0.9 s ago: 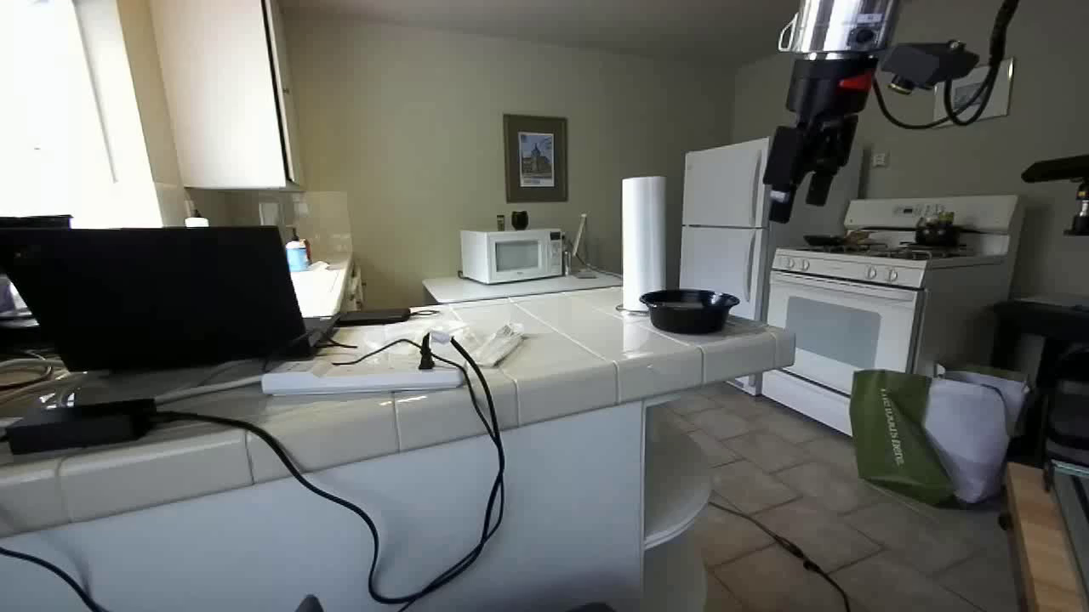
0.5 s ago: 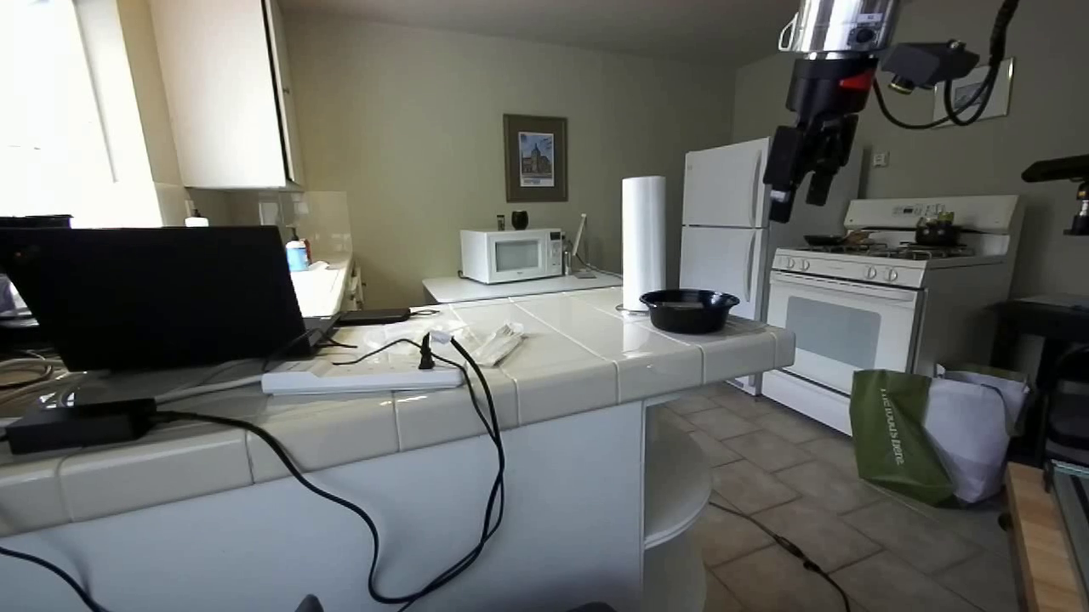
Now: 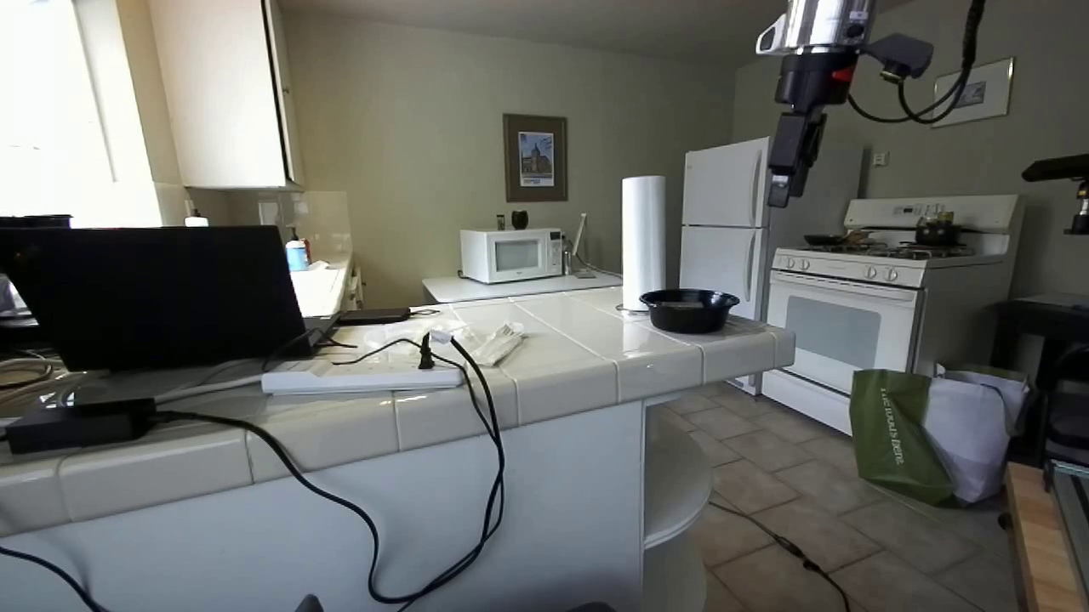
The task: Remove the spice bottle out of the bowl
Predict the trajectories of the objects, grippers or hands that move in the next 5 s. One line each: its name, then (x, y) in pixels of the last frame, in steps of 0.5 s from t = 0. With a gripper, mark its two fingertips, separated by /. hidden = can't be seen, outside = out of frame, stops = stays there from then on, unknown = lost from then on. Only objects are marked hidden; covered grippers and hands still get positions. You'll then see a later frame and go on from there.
gripper: (793, 197)/(778, 207) (759, 216)/(765, 221) (739, 238)/(756, 242) (725, 241)/(743, 246) (724, 240)/(742, 246) (708, 251)/(720, 257) (688, 272)/(694, 282) (670, 289)/(676, 301) (668, 298)/(672, 308) (669, 305)/(672, 313) (672, 312)/(675, 318)

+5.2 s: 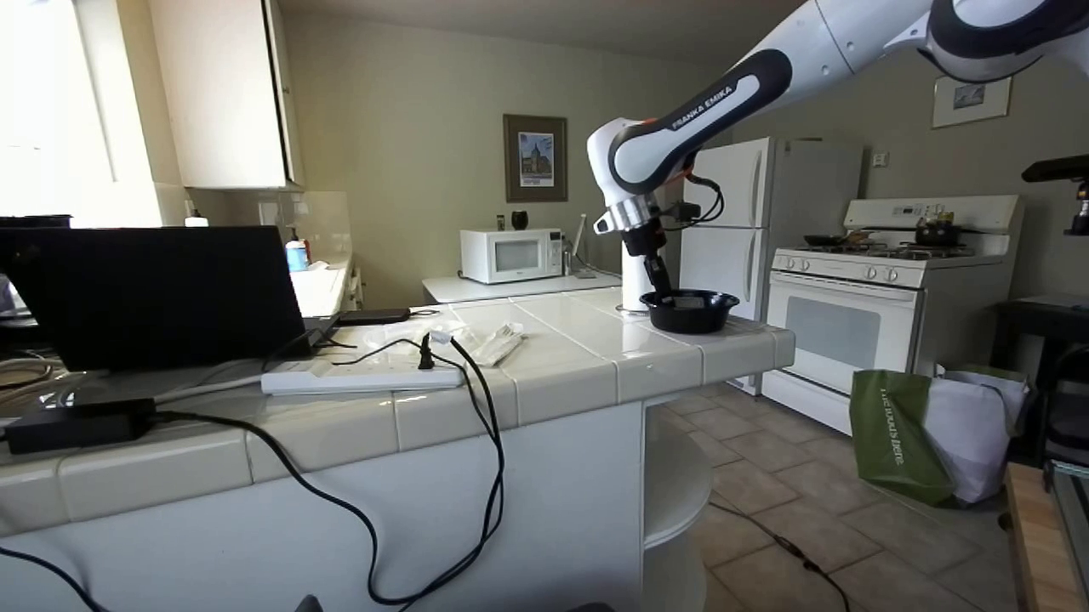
spice bottle with black cap: (684, 311) (665, 259) (610, 255) (575, 271) (579, 296) (593, 309) (586, 308) (577, 307) (568, 307) (555, 317) (551, 321)
gripper: (670, 306)/(673, 313) (659, 256)/(662, 261) (601, 249)/(602, 254) (565, 266)/(570, 268) (572, 293)/(582, 295) (585, 304)/(598, 307) (573, 298)/(586, 301) (567, 297)/(580, 300) (560, 303)/(573, 306) (546, 310)/(559, 315) (542, 309)/(560, 318)

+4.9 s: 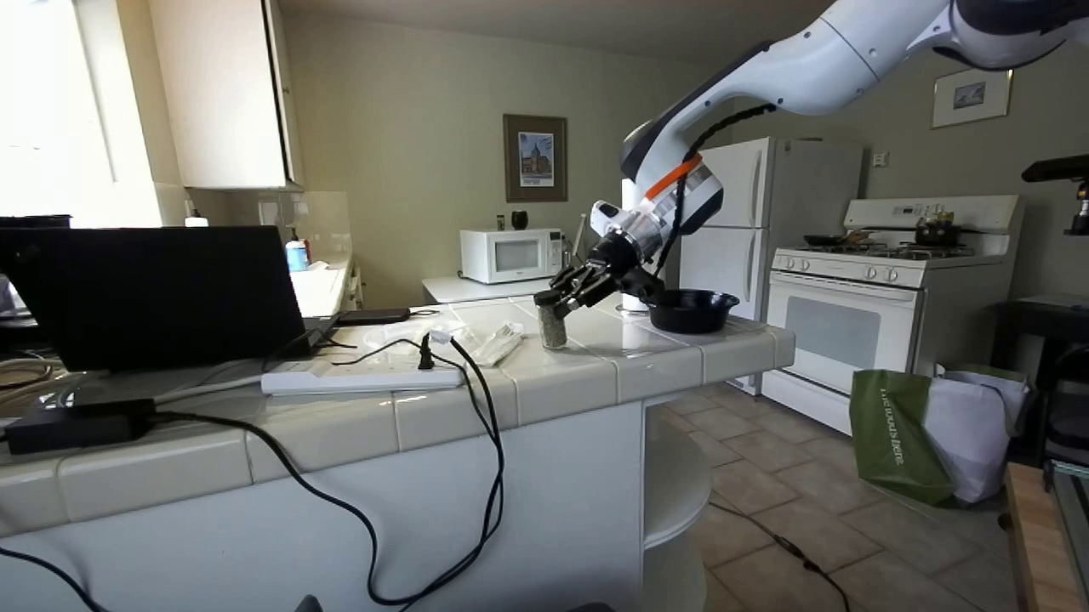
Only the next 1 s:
gripper: (543, 311)/(557, 318) (540, 297)/(567, 309) (554, 258)/(574, 269)

